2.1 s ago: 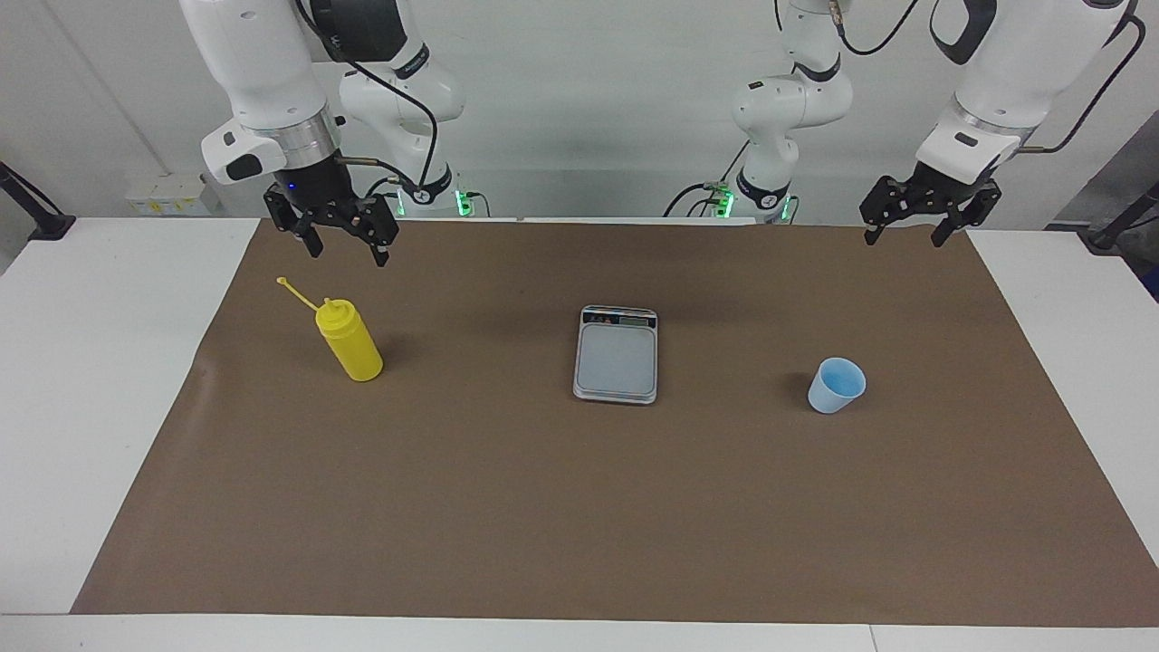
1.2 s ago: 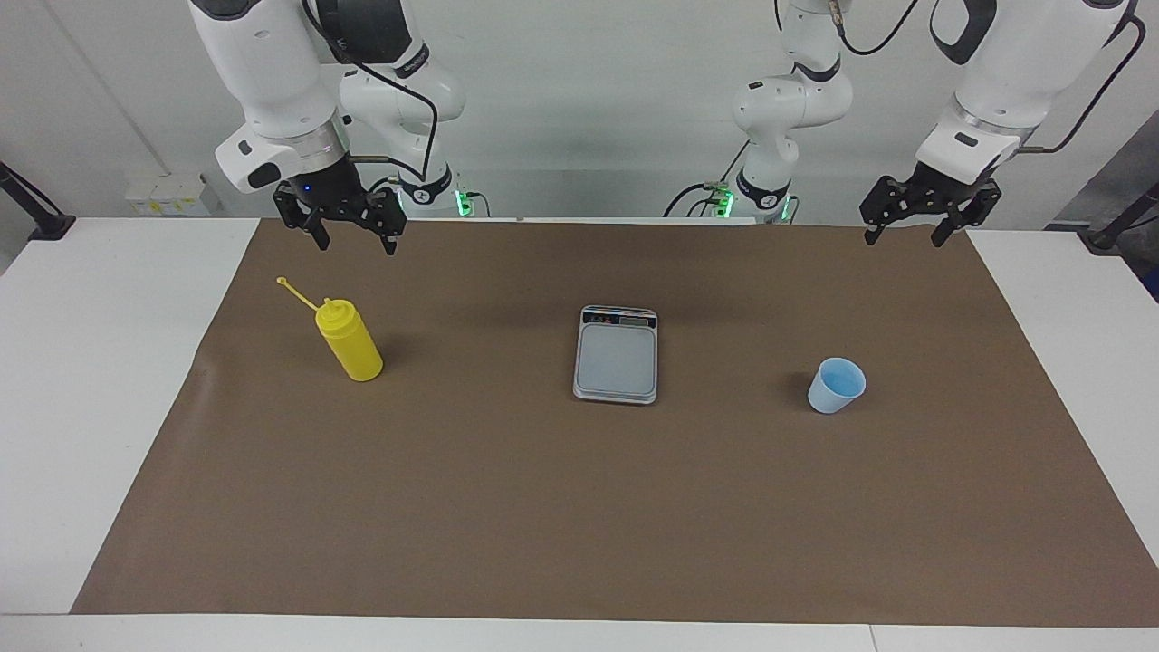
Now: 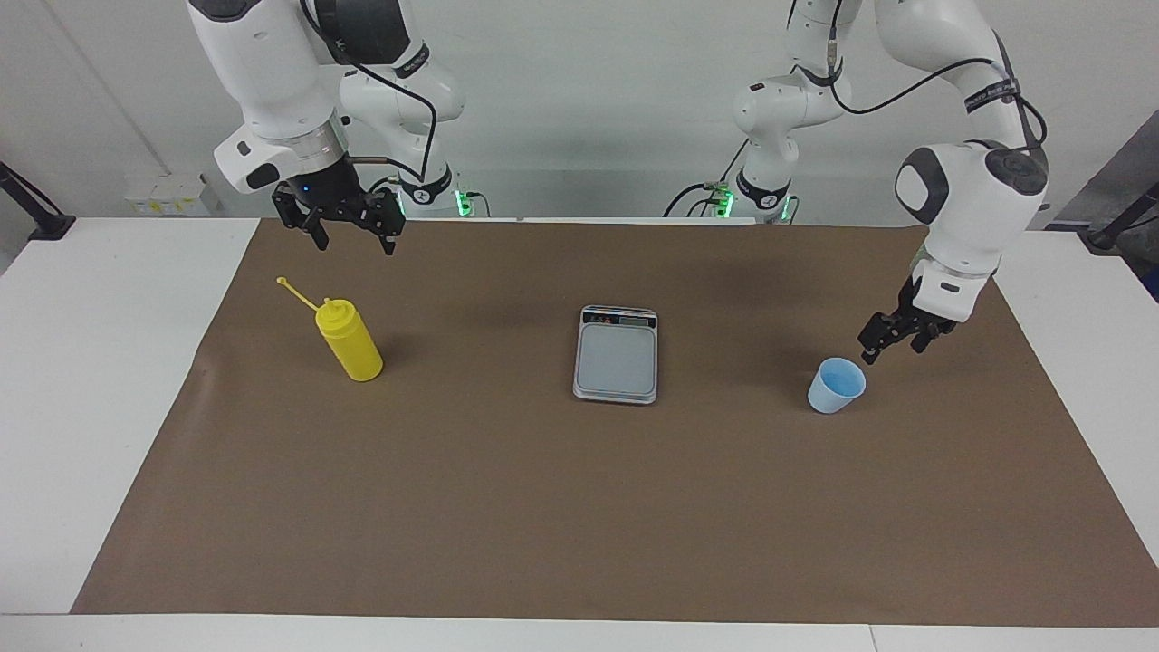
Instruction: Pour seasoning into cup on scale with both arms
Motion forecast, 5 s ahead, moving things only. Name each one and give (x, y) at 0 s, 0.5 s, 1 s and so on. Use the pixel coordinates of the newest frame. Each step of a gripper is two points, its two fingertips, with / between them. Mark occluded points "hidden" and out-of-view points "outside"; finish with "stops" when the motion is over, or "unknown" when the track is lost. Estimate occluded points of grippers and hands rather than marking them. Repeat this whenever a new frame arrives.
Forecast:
light blue cup: (837, 386) (837, 386) (837, 386) (830, 374) (746, 356) (665, 341) (626, 342) (616, 344) stops
robot's left gripper: (868, 371)/(911, 359) (839, 391)/(877, 375) (843, 393)/(854, 388) (865, 381)/(867, 381) (759, 361)/(761, 360) (656, 344)/(658, 344) (630, 350)/(632, 350) (627, 353)/(632, 353) (634, 346)/(679, 340) (751, 331)/(807, 326) (852, 287)/(914, 288)
robot's right gripper: (327, 245)/(388, 250) (327, 245)/(388, 250) (327, 245)/(388, 250) (327, 245)/(388, 250) (327, 245)/(388, 250) (325, 245)/(387, 250) (312, 245)/(373, 252) (313, 245)/(373, 252) (313, 245)/(373, 252) (313, 248)/(375, 251) (287, 268)/(347, 254)

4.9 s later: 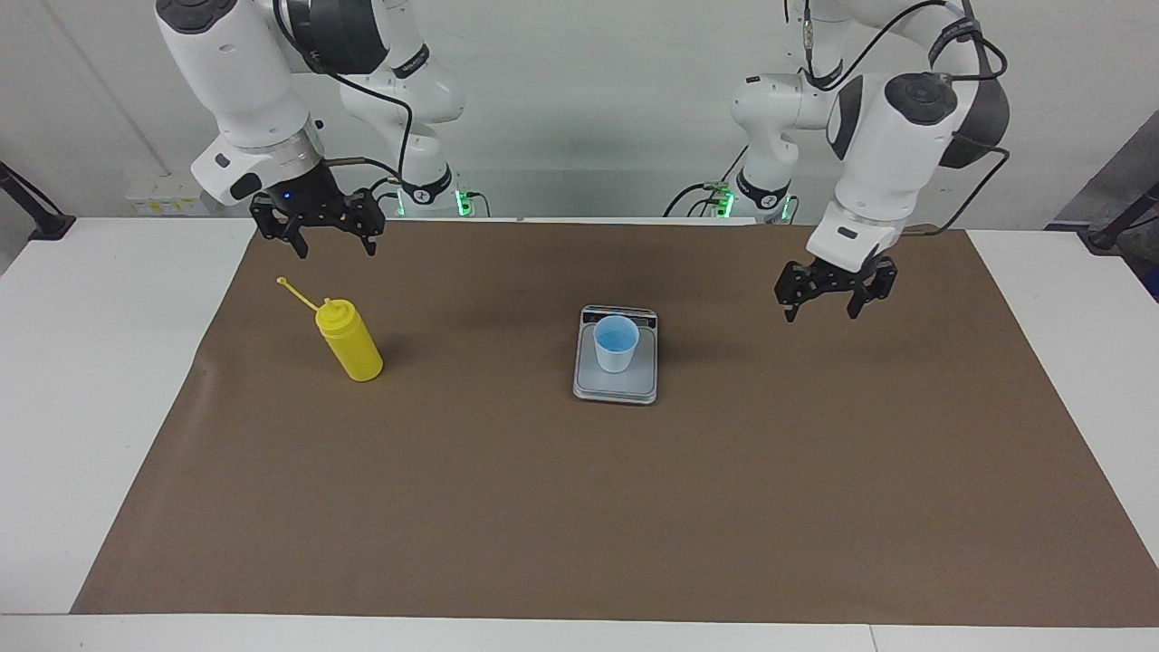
yellow squeeze bottle: (350, 340) (350, 340) (350, 340) (350, 340) (351, 341) (360, 342) (389, 348) (445, 354) (467, 356) (486, 352) (512, 342)
robot's left gripper: (831, 300)/(892, 299) (870, 261)/(934, 264) (868, 254)/(930, 257) (874, 246)/(938, 249) stops
robot's right gripper: (297, 262)/(359, 253) (263, 282)/(318, 258) (258, 306)/(303, 274) (286, 338)/(322, 301) (326, 359)/(360, 321) (350, 368)/(384, 331) (389, 371)/(411, 346) (448, 378)/(464, 357) (467, 380)/(482, 359) (485, 374)/(497, 352) (512, 361)/(520, 341)

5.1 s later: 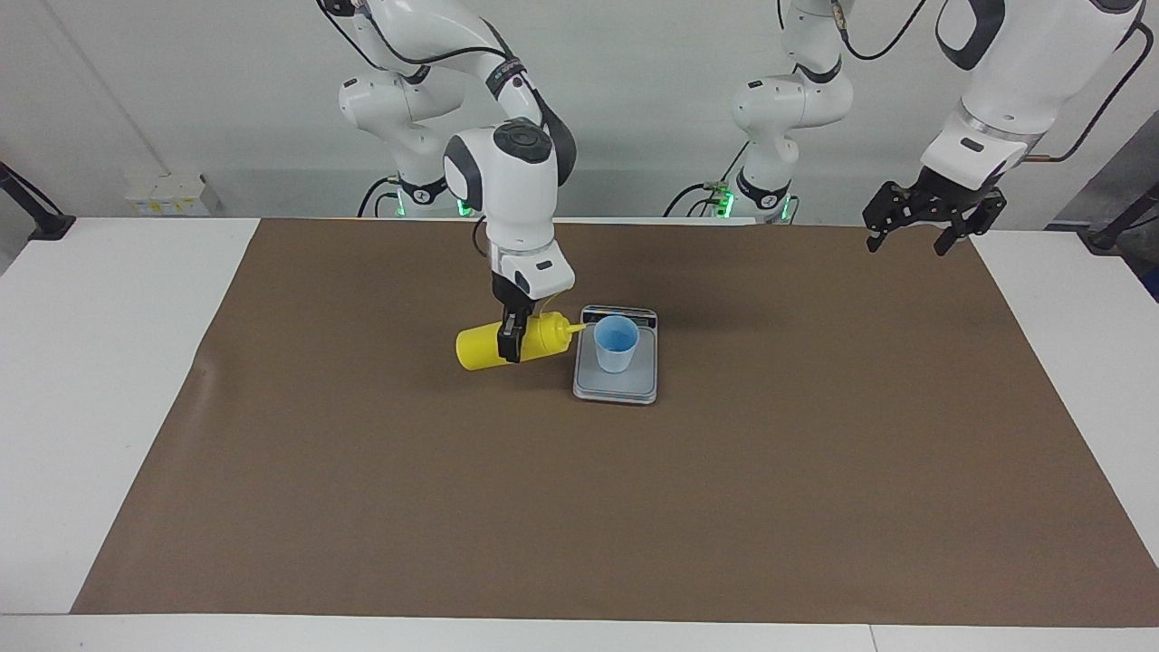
yellow squeeze bottle: (516, 340) (526, 344) (563, 341) (575, 334) (574, 327) (566, 321) (526, 324) (488, 328) (464, 336) (420, 348) (393, 355)
robot's right gripper: (512, 362)/(520, 342) (529, 365)/(525, 347) (577, 358)/(560, 347) (592, 351)/(568, 348) (591, 342)/(567, 342) (584, 335)/(562, 335) (526, 342)/(520, 333) (483, 349)/(493, 334) (446, 364)/(462, 343) (409, 373)/(426, 350) (401, 381)/(416, 358)

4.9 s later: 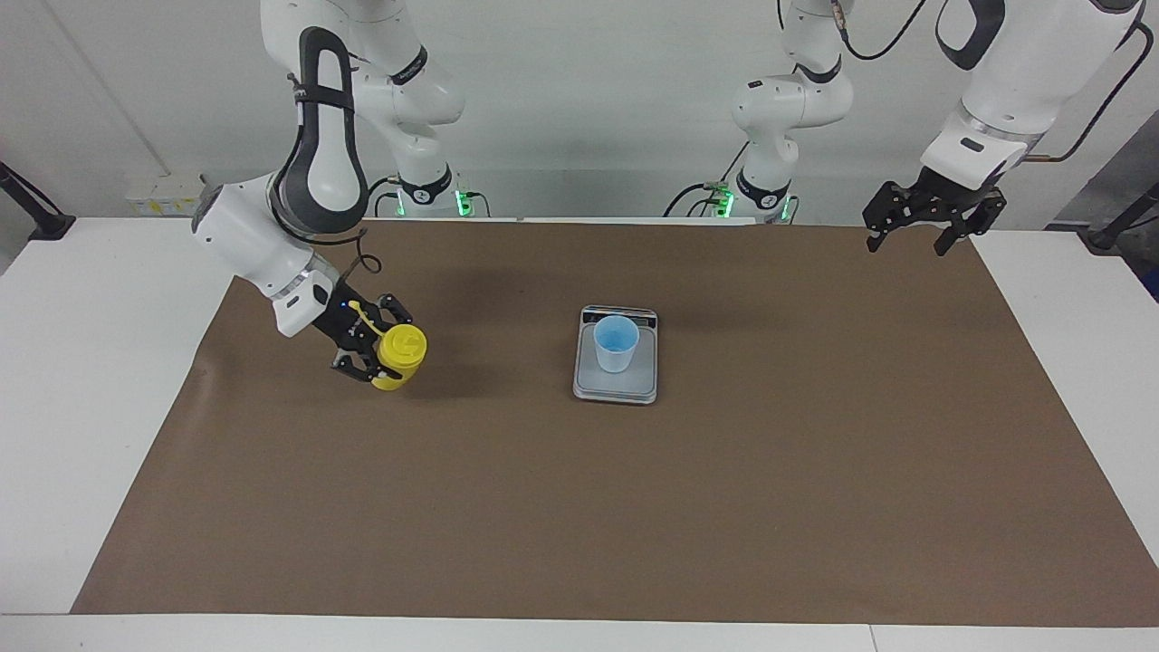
yellow squeeze bottle: (398, 355) (380, 355) (367, 354) (356, 352) stops
robot's right gripper: (400, 379)/(416, 355) (388, 380)/(403, 356) (363, 380)/(386, 344) (323, 376)/(353, 335) (277, 365)/(307, 324) (258, 343)/(296, 303) (281, 308)/(330, 273) (327, 287)/(383, 259) (314, 268)/(380, 261) (305, 267)/(369, 268) (309, 268)/(372, 272)

